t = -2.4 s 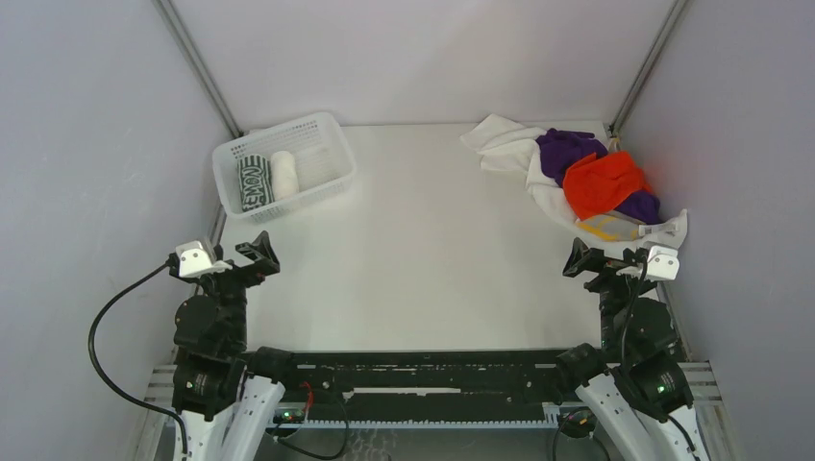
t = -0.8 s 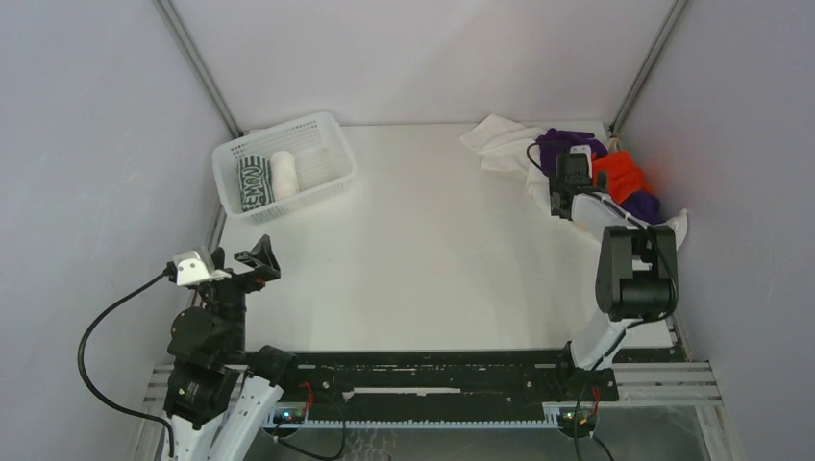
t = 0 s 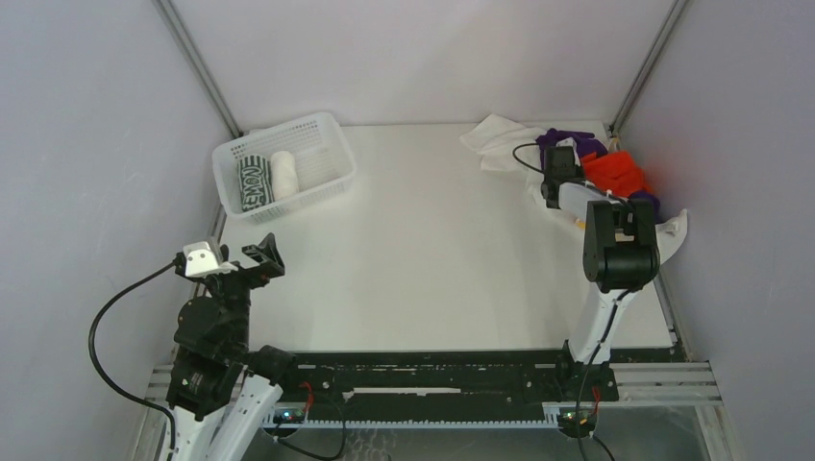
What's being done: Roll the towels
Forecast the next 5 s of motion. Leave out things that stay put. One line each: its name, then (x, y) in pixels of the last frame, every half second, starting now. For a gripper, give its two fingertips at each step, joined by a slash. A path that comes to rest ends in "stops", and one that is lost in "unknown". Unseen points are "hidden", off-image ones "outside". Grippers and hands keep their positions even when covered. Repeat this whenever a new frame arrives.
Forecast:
orange-red towel: (606, 181) (548, 162) (478, 196) (419, 262) (396, 279) (396, 279) (396, 279) (396, 280) (402, 286) stops
robot's left gripper: (228, 242)/(270, 232) (226, 245)/(267, 234) (239, 243)/(277, 234) (275, 252)/(308, 247) (299, 277)/(329, 264) (314, 273)/(346, 262) (335, 245)/(364, 238) (335, 273)/(363, 266) (321, 304)/(348, 289) (295, 279)/(314, 266) (302, 254)/(315, 247)
robot's right gripper: (590, 197)/(590, 197) (594, 91)/(594, 91) (491, 121)/(491, 121) (377, 197)/(384, 188) (401, 218)/(425, 198) (448, 259)/(469, 252) (444, 268)/(455, 268) (450, 265)/(451, 265) (478, 258)/(479, 258) (486, 259)/(486, 259) (486, 259)/(486, 259)

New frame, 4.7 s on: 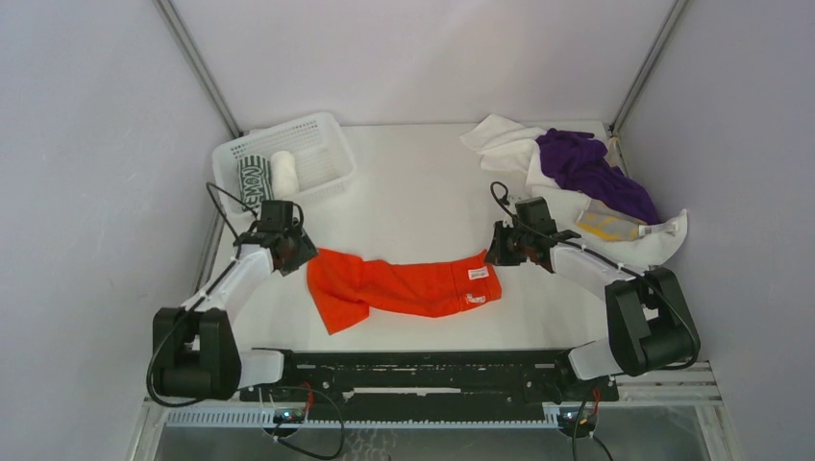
orange-red towel: (400, 287) (400, 287) (404, 283) (410, 264) (412, 217) (407, 265) (416, 274) (418, 259) stops
robot's left gripper: (297, 266)/(313, 255) (305, 260)/(318, 253) (309, 257)/(317, 252) (310, 242)/(310, 242) (265, 188)/(265, 188) (268, 221)/(268, 221) (311, 240)/(311, 240) (309, 213)/(322, 206) (306, 240)/(331, 227) (312, 279)/(337, 265) (325, 285)/(348, 273)
robot's right gripper: (486, 259)/(487, 259) (486, 259)/(486, 259) (494, 254)/(495, 254) (507, 240)/(507, 240) (539, 193)/(539, 193) (542, 219)/(542, 219) (516, 240)/(516, 240) (515, 206)/(530, 208) (516, 227)/(536, 231) (508, 264)/(528, 268) (496, 273)/(515, 277)

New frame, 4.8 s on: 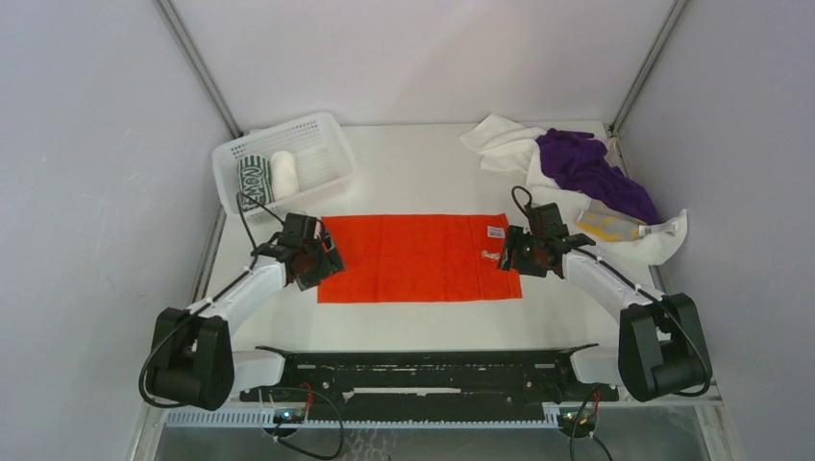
orange-red towel: (418, 259) (420, 269) (423, 279) (423, 279) (423, 279) (423, 279) (423, 279) (423, 279) (423, 279) (423, 279) (429, 274)
robot's left gripper: (321, 280)/(344, 268) (328, 297)/(351, 284) (317, 315)/(342, 299) (302, 251)/(324, 245) (312, 242)/(324, 239) (318, 242)/(329, 239) (322, 240)/(326, 238) (325, 239)/(325, 239) (325, 239)/(325, 239) (325, 239)/(325, 239) (329, 234)/(329, 234)
robot's right gripper: (499, 267)/(519, 271) (500, 282)/(518, 288) (511, 292)/(530, 300) (510, 246)/(528, 249) (505, 247)/(522, 249) (505, 246)/(522, 247) (507, 235)/(524, 235) (507, 231)/(520, 230) (506, 232)/(515, 230) (506, 232)/(511, 231) (515, 228)/(516, 228)

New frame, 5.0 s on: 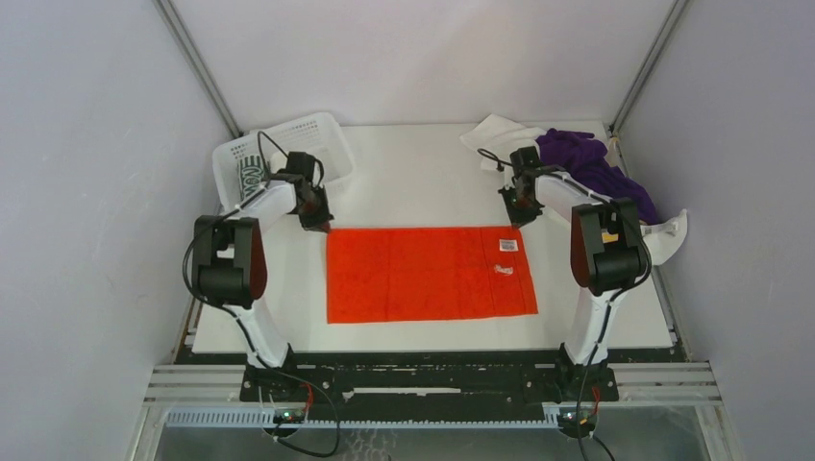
orange-red towel: (429, 274) (428, 255) (429, 258) (430, 269) (431, 276) stops
robot's left gripper: (329, 229)/(329, 229) (326, 210)/(326, 210) (323, 221)/(323, 221) (322, 248)/(322, 248) (320, 262)/(320, 262) (327, 275)/(327, 275) (318, 284)/(331, 276) (312, 278)/(329, 268) (318, 279)/(338, 270) (322, 289)/(338, 280) (321, 294)/(336, 285)
robot's right gripper: (516, 226)/(517, 226) (520, 207)/(520, 207) (527, 217)/(527, 217) (529, 237)/(529, 237) (531, 253)/(532, 253) (531, 273)/(531, 273) (527, 276)/(535, 278) (523, 266)/(534, 268) (527, 275)/(539, 279) (523, 284)/(535, 289) (522, 285)/(530, 290)

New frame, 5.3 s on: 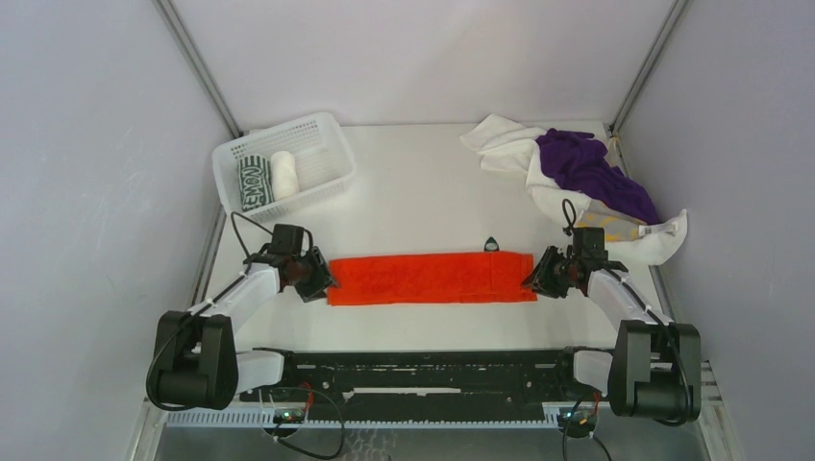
robot's right gripper: (523, 284)/(528, 287) (524, 282)/(526, 283) (524, 281)/(525, 281) (524, 281)/(525, 281) (525, 281)/(525, 281) (525, 280)/(526, 280) (530, 279)/(530, 279) (536, 283)/(536, 284) (539, 301)/(540, 301) (533, 302)/(533, 302) (534, 282)/(534, 282)

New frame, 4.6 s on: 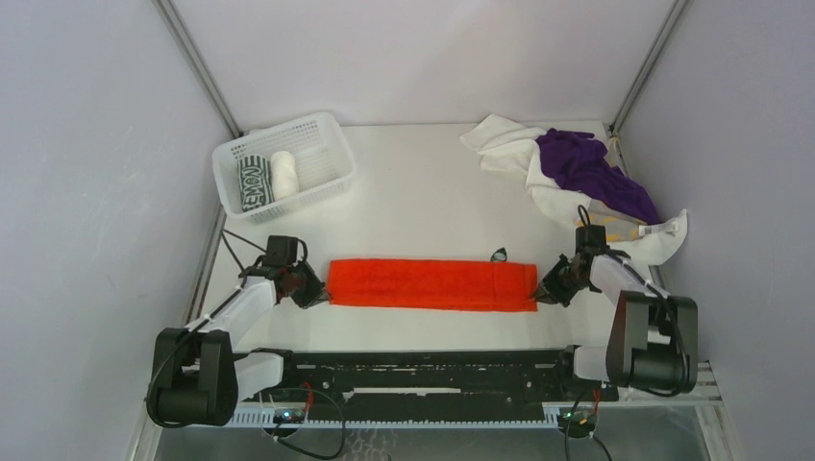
robot's left gripper: (328, 296)/(328, 296) (327, 296)/(327, 296) (327, 296)/(327, 296) (325, 297)/(326, 296) (307, 306)/(322, 294) (329, 258)/(340, 251) (337, 273)/(344, 268) (332, 271)/(346, 261) (337, 290)/(349, 281) (325, 290)/(345, 276) (297, 265)/(326, 254)
robot's right gripper: (532, 298)/(532, 298) (534, 283)/(534, 283) (534, 302)/(535, 302) (531, 309)/(533, 311) (537, 296)/(548, 305) (515, 253)/(528, 264) (516, 266)/(525, 277) (520, 254)/(529, 264) (515, 285)/(526, 297) (525, 274)/(541, 285) (527, 288)/(541, 294)

